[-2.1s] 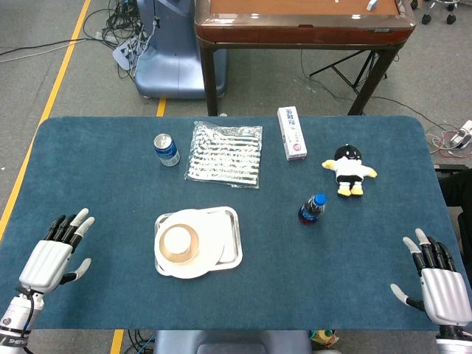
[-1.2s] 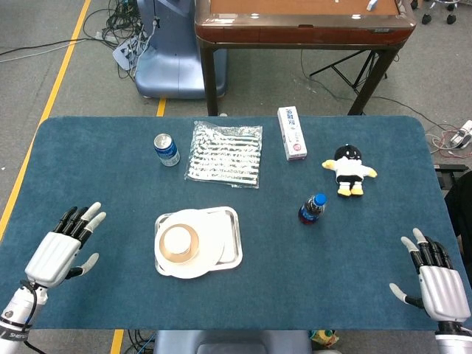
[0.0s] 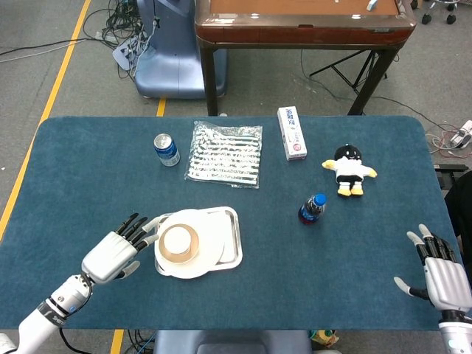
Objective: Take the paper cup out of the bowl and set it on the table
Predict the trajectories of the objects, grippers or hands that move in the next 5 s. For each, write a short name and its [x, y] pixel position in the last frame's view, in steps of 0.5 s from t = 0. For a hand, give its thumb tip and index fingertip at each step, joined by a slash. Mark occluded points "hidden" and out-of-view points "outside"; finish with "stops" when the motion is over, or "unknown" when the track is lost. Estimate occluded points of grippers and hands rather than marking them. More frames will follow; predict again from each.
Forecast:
white paper cup: [178, 241] [178, 241] [178, 241] [178, 241] [178, 241] [176, 243] [176, 245] [175, 245] [175, 244] [170, 243] [163, 237]
left hand: [139, 263]/[158, 237] [152, 263]/[172, 240] [162, 263]/[181, 240] [166, 262]/[181, 244] [169, 260]/[179, 246] [170, 259]/[177, 247] [170, 259]/[176, 248] [170, 259]/[175, 247] [169, 258]/[173, 246] [166, 257]/[171, 244] [159, 252]/[164, 239]

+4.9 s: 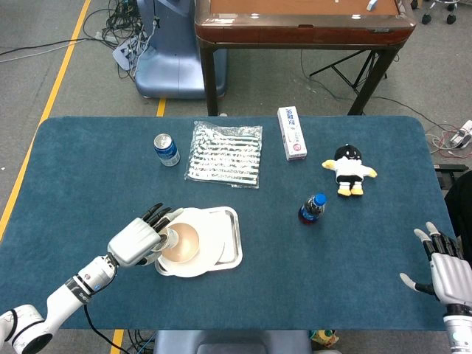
white paper cup: [164, 238] [159, 231] [152, 214] [148, 205] [150, 206] [154, 206] [150, 207] stops
left hand: [160, 253]/[165, 240] [155, 246]/[160, 234] [150, 228]/[156, 215] [147, 217]/[152, 205] [152, 218]/[156, 205] [159, 219]/[164, 204] [153, 216]/[167, 197] [143, 215]/[161, 191] [116, 225]/[128, 193] [97, 237]/[101, 197] [91, 240]/[92, 200]
right hand: [400, 274]/[414, 230] [401, 274]/[416, 229] [400, 272]/[414, 229] [398, 272]/[412, 229] [396, 272]/[410, 230] [395, 271]/[409, 230] [393, 272]/[406, 230] [393, 272]/[406, 229] [388, 277]/[399, 232] [383, 283]/[392, 237] [385, 284]/[395, 238]

